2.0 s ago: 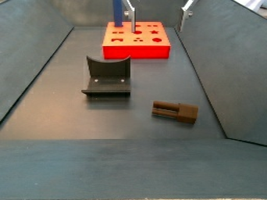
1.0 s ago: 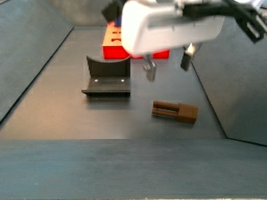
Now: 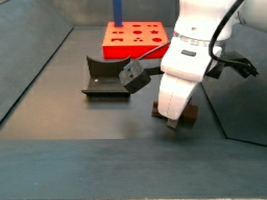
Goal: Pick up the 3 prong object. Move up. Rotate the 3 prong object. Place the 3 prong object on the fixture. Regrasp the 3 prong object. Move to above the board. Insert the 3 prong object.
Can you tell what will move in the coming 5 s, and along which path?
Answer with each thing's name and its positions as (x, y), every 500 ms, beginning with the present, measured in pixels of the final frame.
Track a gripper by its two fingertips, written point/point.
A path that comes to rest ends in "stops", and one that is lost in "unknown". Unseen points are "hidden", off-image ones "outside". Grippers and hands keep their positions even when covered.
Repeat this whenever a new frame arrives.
brown three-prong object: (176, 112) (176, 111) (178, 109) (180, 107) (180, 91) (171, 67) (173, 65) (174, 66) (174, 66) stops
gripper: (173, 123)/(184, 103) (176, 118)/(181, 109) (176, 116)/(181, 107) (178, 116)/(183, 107) (180, 101)/(186, 93) (168, 72)/(174, 65) (166, 71)/(177, 66) (165, 70)/(179, 68) (164, 68)/(180, 69) (164, 67)/(180, 71) (165, 66)/(179, 72)

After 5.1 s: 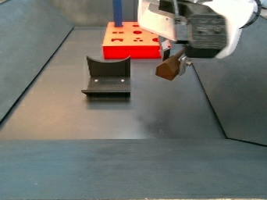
brown three-prong object: (172, 65) (173, 65) (175, 65) (177, 65) (177, 66) (176, 66) (175, 66) (175, 71) (173, 80) (170, 92) (169, 95)
gripper: (165, 66)/(178, 72) (167, 65)/(177, 73) (170, 65)/(174, 73) (172, 65)/(171, 73) (175, 66)/(168, 72) (177, 67)/(166, 71) (179, 68)/(164, 70) (179, 69)/(164, 69) (176, 83)/(162, 83) (179, 96)/(154, 96) (183, 87)/(152, 86)

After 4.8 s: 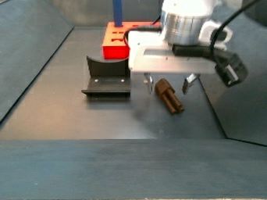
gripper: (182, 92)/(151, 92) (186, 76)/(153, 76) (190, 60)/(157, 62) (186, 60)/(159, 68) (181, 58)/(164, 71) (175, 56)/(171, 73) (170, 56)/(177, 74) (164, 56)/(184, 74) (160, 57)/(188, 72) (157, 60)/(191, 69) (155, 62)/(191, 66)

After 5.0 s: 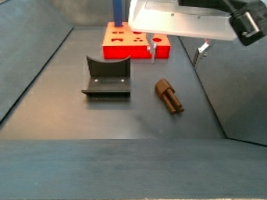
brown three-prong object: (169, 95) (169, 95) (169, 95) (169, 95) (171, 87) (176, 68) (181, 48) (181, 29) (160, 11) (142, 3) (128, 10)
gripper: (155, 62)/(191, 66) (155, 68)/(190, 69) (154, 84)/(186, 86) (152, 96)/(182, 97) (161, 90)/(175, 91) (162, 78)/(177, 79) (166, 58)/(182, 59) (170, 34)/(188, 36) (147, 6)/(164, 9) outside outside/(136, 0)

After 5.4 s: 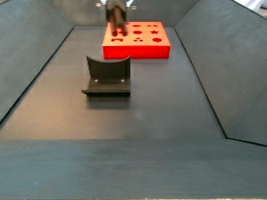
brown three-prong object: (117, 16) (109, 17) (108, 20) (109, 39) (109, 62) (108, 70) stops
gripper: (109, 20)/(125, 21) (98, 19)/(114, 20) (99, 18)/(115, 18) (101, 39)/(116, 39) (102, 64)/(115, 64) (92, 63)/(121, 63) (87, 41)/(120, 41) (86, 16)/(121, 15) (88, 6)/(122, 4) (88, 8)/(122, 5) (87, 9)/(123, 5)

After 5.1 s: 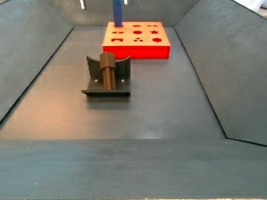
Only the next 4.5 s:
brown three-prong object: (108, 70) (108, 70) (108, 70) (108, 70) (108, 70) (108, 70) (109, 70) (108, 63) (106, 45) (104, 18)
gripper: (87, 9)/(123, 5) (88, 7)/(125, 5) (87, 6)/(125, 3) (91, 22)/(126, 19) (94, 48)/(127, 45) (96, 65)/(126, 63) (95, 68)/(125, 66) (102, 62)/(116, 61) (100, 43)/(115, 41) (96, 15)/(113, 13)

